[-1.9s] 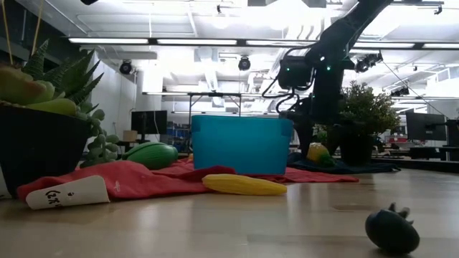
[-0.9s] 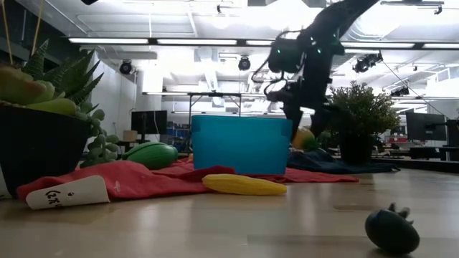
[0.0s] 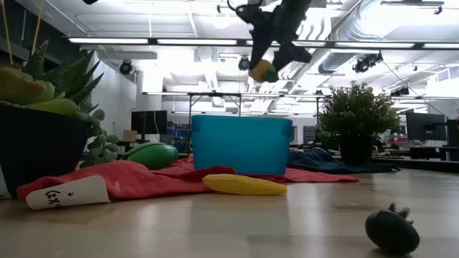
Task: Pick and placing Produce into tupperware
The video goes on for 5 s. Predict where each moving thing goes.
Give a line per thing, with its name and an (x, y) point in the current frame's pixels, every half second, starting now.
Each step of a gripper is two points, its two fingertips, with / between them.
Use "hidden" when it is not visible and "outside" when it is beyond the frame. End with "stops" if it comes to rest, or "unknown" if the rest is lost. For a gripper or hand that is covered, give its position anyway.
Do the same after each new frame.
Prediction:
yellow toy pineapple: (263, 72) (252, 54) (242, 59) hidden hidden hidden (236, 156) (242, 156) stops
robot's left gripper: outside outside outside outside (93, 14)/(91, 2) (93, 15)/(90, 3) (118, 9)/outside (146, 66)/(148, 58) (149, 81)/(154, 75) (148, 93)/(157, 86) (144, 120)/(163, 107)
robot's right gripper: (251, 70)/(264, 79) (240, 49)/(252, 62) (229, 55)/(241, 70) (227, 95)/(242, 106) (228, 106)/(244, 116) (225, 104)/(246, 117) (241, 55)/(262, 70) (273, 43)/(295, 58) (326, 50)/(339, 57) (367, 55)/(378, 68) (384, 65)/(395, 81)

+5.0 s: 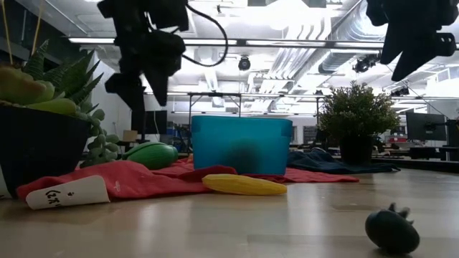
green toy vegetable: (151, 156) (151, 156) (151, 156) (151, 156) (150, 155) (149, 155) (143, 154) (140, 149) (165, 115) (207, 71) (228, 72)
robot's left gripper: (144, 120)/(163, 107) (144, 142)/(165, 131) (143, 157)/(165, 151) (143, 161)/(165, 157) (147, 161)/(164, 158) (149, 160)/(161, 157) (146, 160)/(158, 156) (136, 157)/(147, 153) (166, 123)/(175, 117) (209, 74)/(218, 61) (239, 61)/(248, 45)

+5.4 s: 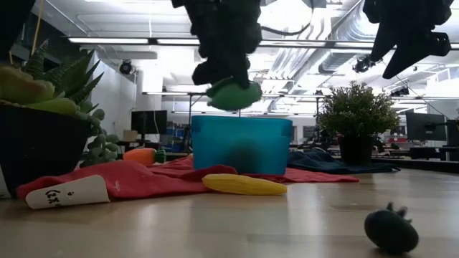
green toy vegetable: (234, 95) (236, 101) (241, 112) (261, 155) (264, 156) stops
robot's left gripper: (236, 101)/(245, 90) (239, 113)/(248, 103) (239, 113)/(250, 102) (238, 96)/(249, 81) (216, 42)/(218, 29) (166, 3)/outside outside outside outside outside outside
robot's right gripper: (373, 62)/(385, 78) (372, 61)/(384, 78) (371, 61)/(384, 77) (373, 60)/(385, 77) (387, 53)/(395, 76) (440, 59)/(443, 85) (440, 35)/(452, 73) outside outside outside outside

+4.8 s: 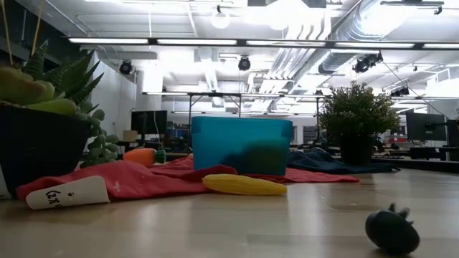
robot's right gripper: outside outside outside outside outside outside outside outside outside/(458, 39) outside/(456, 59) outside

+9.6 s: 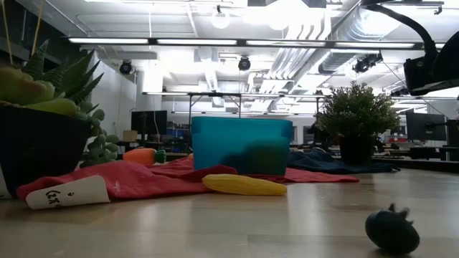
robot's right gripper: outside outside outside outside outside outside outside (261, 20)/(263, 25) (242, 77)/(244, 80) (237, 114)/(240, 117) (241, 119)/(244, 121)

